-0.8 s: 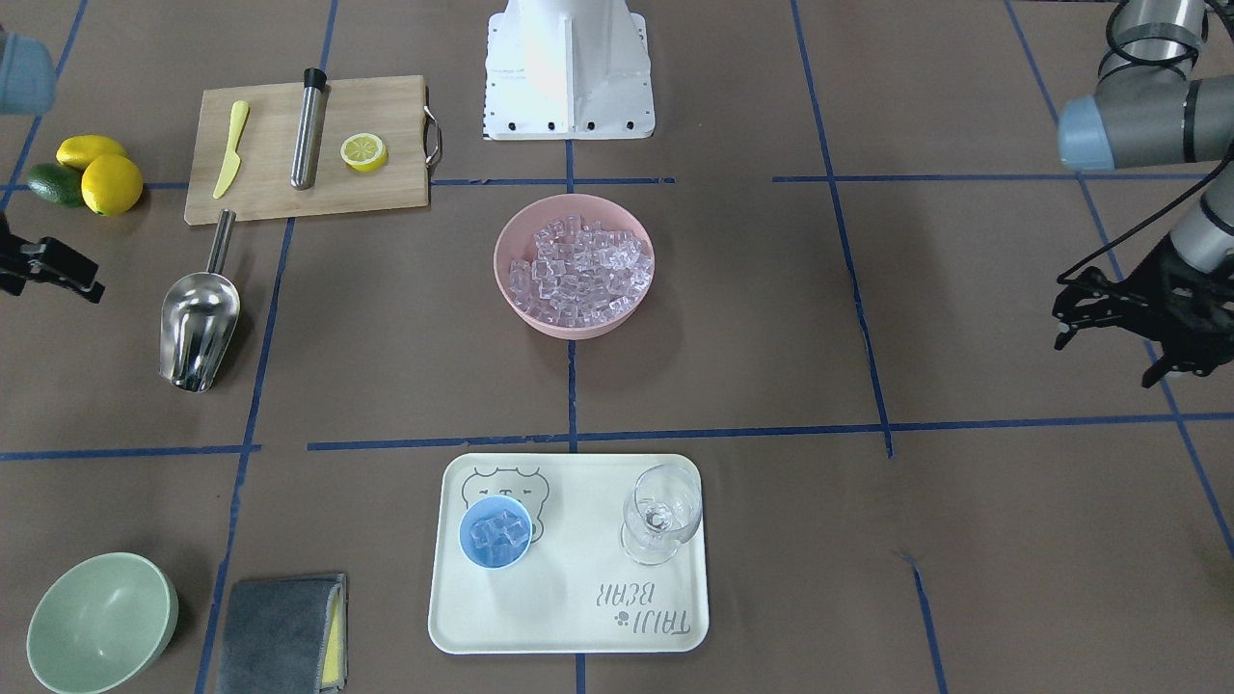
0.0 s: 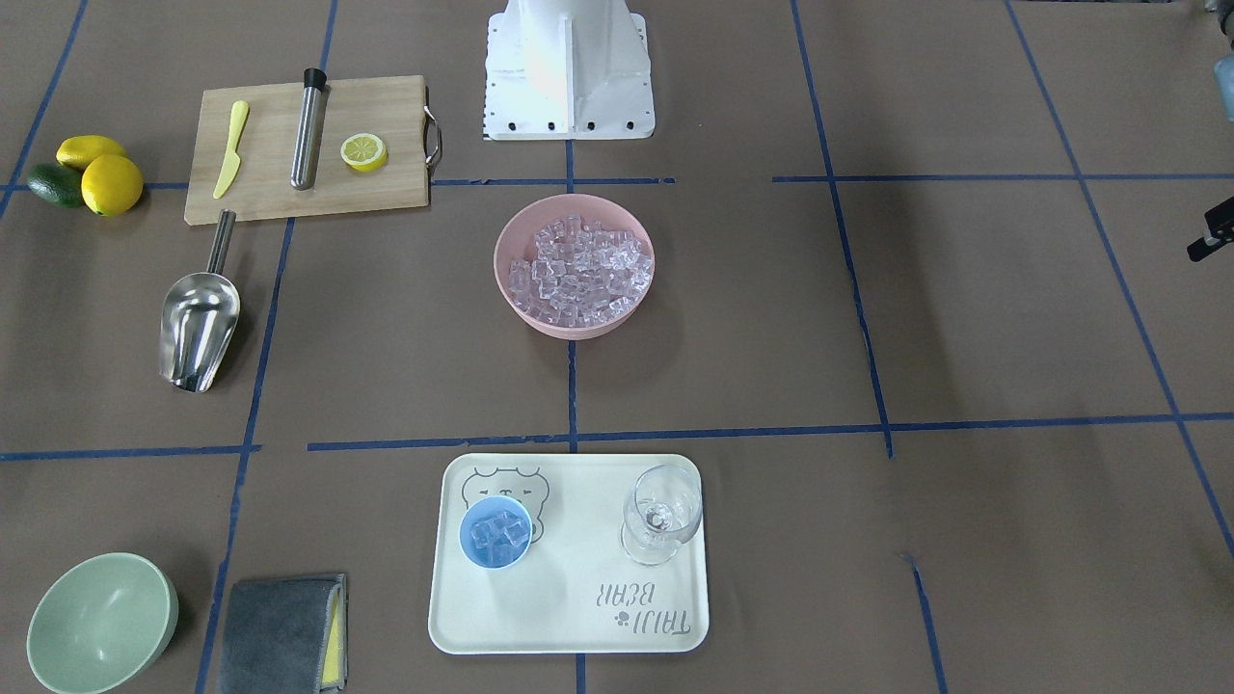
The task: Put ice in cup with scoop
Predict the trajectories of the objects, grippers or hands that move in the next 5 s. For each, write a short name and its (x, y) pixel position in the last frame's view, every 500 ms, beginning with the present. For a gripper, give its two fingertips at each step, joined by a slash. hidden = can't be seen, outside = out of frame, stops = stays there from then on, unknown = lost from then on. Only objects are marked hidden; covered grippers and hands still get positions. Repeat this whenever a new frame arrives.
robot's left gripper: outside/(1196, 245) outside outside outside outside outside outside outside stops

